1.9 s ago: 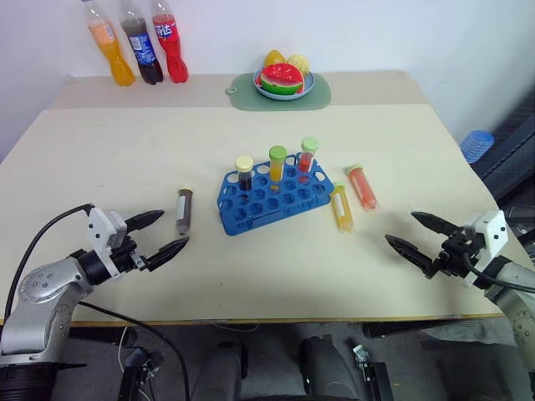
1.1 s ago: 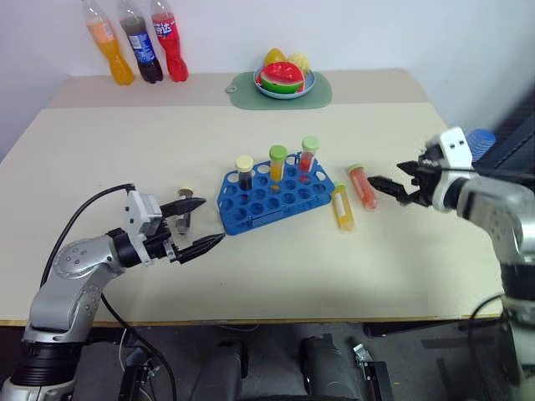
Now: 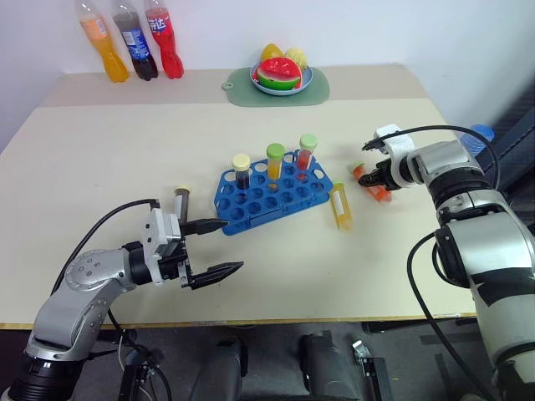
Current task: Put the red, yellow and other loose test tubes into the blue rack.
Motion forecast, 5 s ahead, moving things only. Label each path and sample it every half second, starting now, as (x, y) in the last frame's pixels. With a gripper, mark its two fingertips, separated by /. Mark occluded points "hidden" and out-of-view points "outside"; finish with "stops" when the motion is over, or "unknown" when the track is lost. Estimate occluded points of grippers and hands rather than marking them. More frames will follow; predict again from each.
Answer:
red test tube with green cap: (371, 182) (349, 169) (326, 155) (318, 163) (318, 161) (312, 161) (316, 177) (321, 178) (323, 178) (325, 180) (327, 181)
yellow test tube with green cap: (342, 207) (339, 206) (335, 205) (335, 205) (335, 205) (332, 206) (335, 205) (340, 206) (345, 206) (372, 204) (408, 214)
left gripper: (229, 222)/(244, 263) (227, 213)/(244, 250) (226, 203)/(243, 237) (223, 203)/(243, 237) (220, 204)/(242, 237) (222, 203)/(243, 236) (227, 205)/(247, 237) (233, 206)/(253, 239) (234, 213)/(255, 244) (233, 214)/(254, 245) (235, 210)/(254, 242)
right gripper: (358, 182)/(374, 171) (336, 164)/(354, 158) (315, 146)/(335, 145) (307, 154)/(326, 151) (307, 153)/(326, 150) (299, 155)/(319, 150) (317, 177)/(346, 156) (327, 192)/(345, 182) (330, 204)/(352, 198) (359, 205)/(371, 193) (397, 217)/(410, 205)

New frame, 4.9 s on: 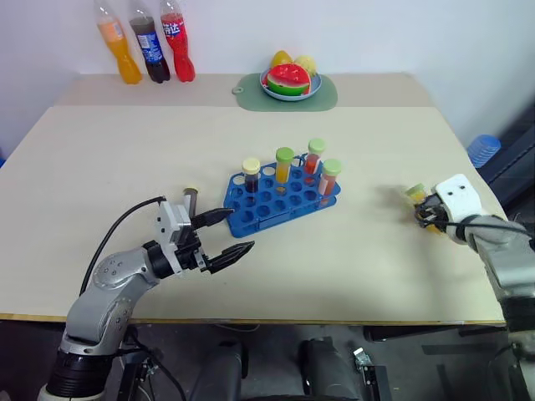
red test tube with green cap: (329, 181) (320, 179) (318, 175) (317, 173) (315, 172) (314, 171) (314, 170) (316, 171) (321, 171) (320, 171) (324, 171)
yellow test tube with green cap: (426, 210) (336, 229) (297, 194) (280, 174) (279, 168) (278, 168) (280, 175) (285, 182) (290, 182) (289, 182) (293, 182)
dark test tube with cream cap: (189, 211) (182, 211) (182, 211) (182, 211) (181, 212) (178, 212) (178, 212) (180, 212) (184, 211) (181, 210) (202, 186)
blue test tube rack: (281, 196) (273, 195) (271, 191) (270, 188) (268, 188) (267, 188) (267, 188) (269, 188) (274, 188) (273, 188) (278, 188)
left gripper: (235, 210)/(255, 242) (234, 209)/(252, 241) (217, 222)/(237, 251) (209, 226)/(230, 254) (207, 227)/(229, 255) (205, 229)/(227, 256) (200, 217)/(225, 239) (177, 193)/(207, 206) (164, 188)/(197, 193) (169, 201)/(193, 203) (195, 177)/(212, 182)
right gripper: (416, 214)/(429, 203) (322, 228)/(337, 215) (284, 192)/(302, 182) (268, 169)/(287, 161) (267, 160)/(286, 154) (266, 159)/(285, 154) (265, 172)/(288, 158) (295, 219)/(312, 189) (321, 254)/(328, 214) stops

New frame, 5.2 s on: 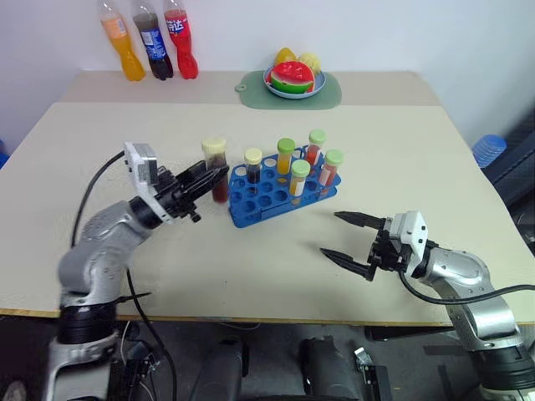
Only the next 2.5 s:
dark test tube with cream cap: (217, 170) (269, 163) (267, 175) (263, 185) (257, 192) (257, 192)
left gripper: (212, 160)/(229, 167) (267, 149)/(280, 158) (265, 165)/(279, 175) (262, 173)/(276, 187) (252, 175)/(271, 202) (211, 201)/(233, 227)
right gripper: (320, 248)/(334, 213) (327, 264)/(349, 232) (330, 267)/(355, 239) (330, 262)/(356, 234) (335, 254)/(361, 227) (350, 242)/(376, 218)

